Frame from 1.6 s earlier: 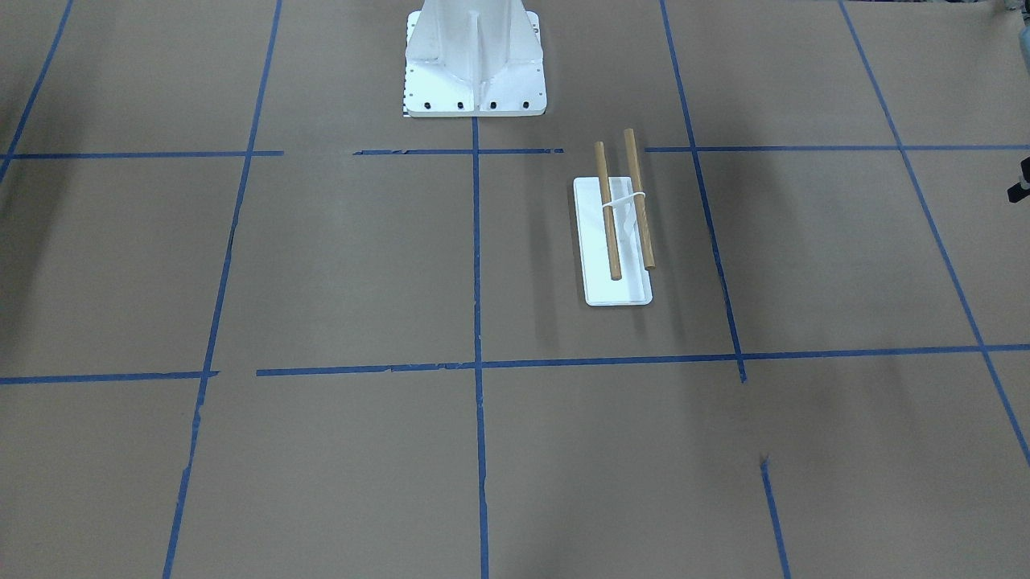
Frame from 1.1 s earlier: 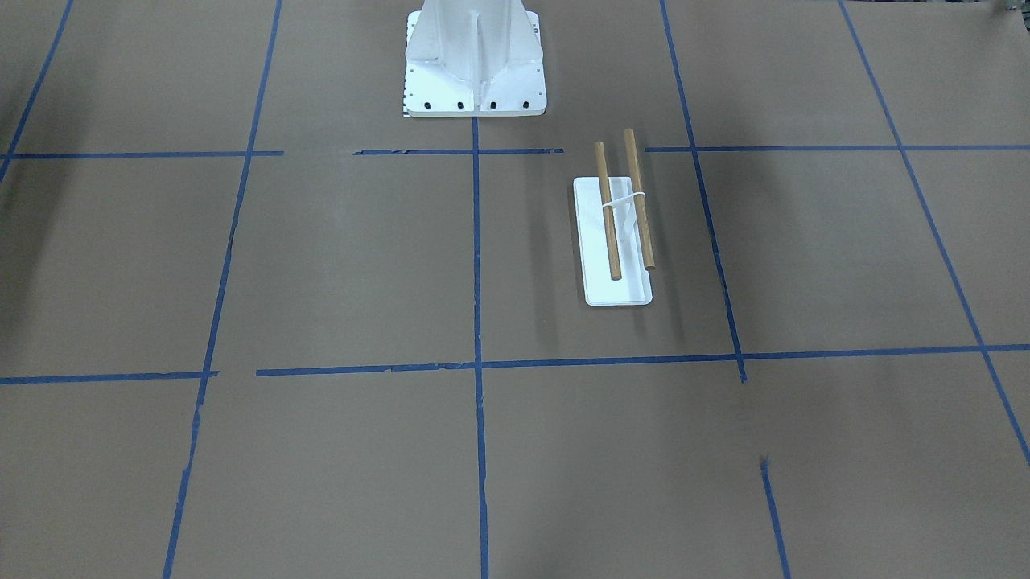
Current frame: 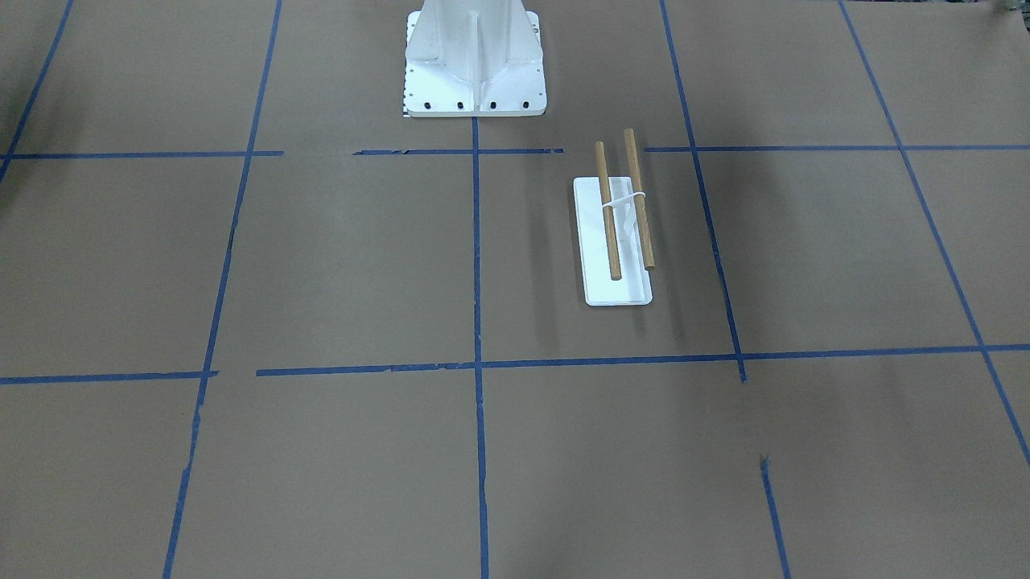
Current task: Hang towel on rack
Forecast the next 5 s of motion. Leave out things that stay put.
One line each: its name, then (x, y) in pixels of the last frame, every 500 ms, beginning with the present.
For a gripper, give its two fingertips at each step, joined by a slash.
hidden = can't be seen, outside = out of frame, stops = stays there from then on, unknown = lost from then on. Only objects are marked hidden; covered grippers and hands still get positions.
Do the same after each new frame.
purple towel: hidden hidden hidden hidden (60, 232) (221, 203) (383, 175) (482, 157) (488, 156) (489, 155) (512, 214)
robot's left gripper: outside outside outside outside/(999, 186) (928, 221)/(890, 208) (753, 221)/(709, 204) (619, 202)/(576, 175) (549, 179)/(507, 153) (519, 175)/(488, 158) (501, 169)/(500, 168) (506, 166)/(504, 165)
robot's right gripper: outside outside outside outside (40, 198)/(36, 200) (352, 153)/(348, 155) (465, 121)/(461, 123) (491, 116)/(486, 117) (497, 110)/(493, 112) (497, 107)/(493, 109) (494, 102)/(465, 116)

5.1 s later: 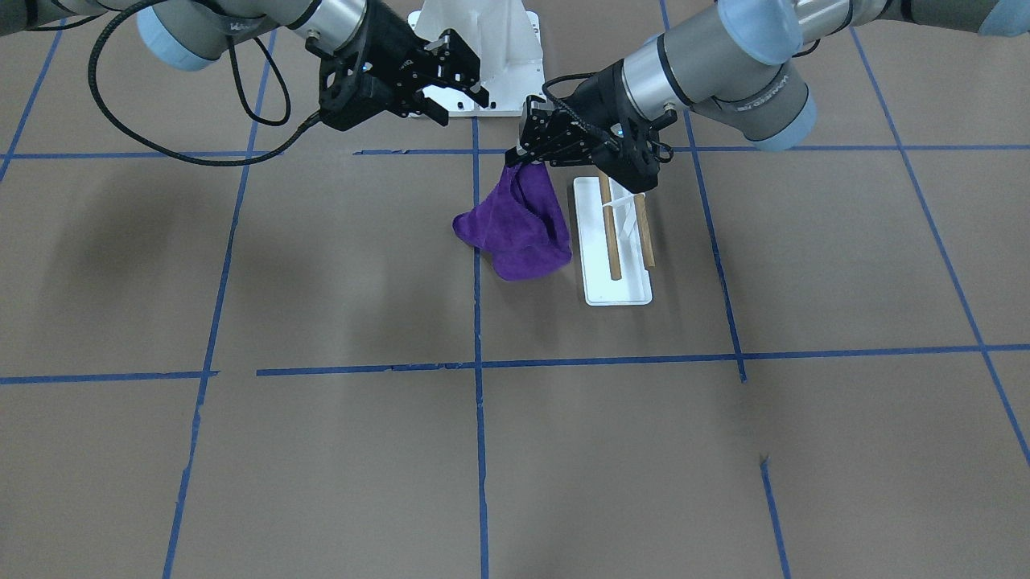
purple towel: (517, 225) (575, 210) (629, 197) (624, 202) (618, 207) stops
robot's left gripper: (510, 163)/(508, 162) (587, 143)/(586, 142) (699, 162)/(698, 160) (727, 179)/(721, 170) (771, 203)/(744, 171) (867, 265)/(830, 242) outside/(971, 281) outside outside stops
robot's right gripper: (487, 100)/(453, 116) (405, 111)/(355, 130) (364, 130)/(315, 144) (328, 140)/(280, 150) (250, 172)/(206, 173) (84, 208)/(29, 209) outside outside outside stops

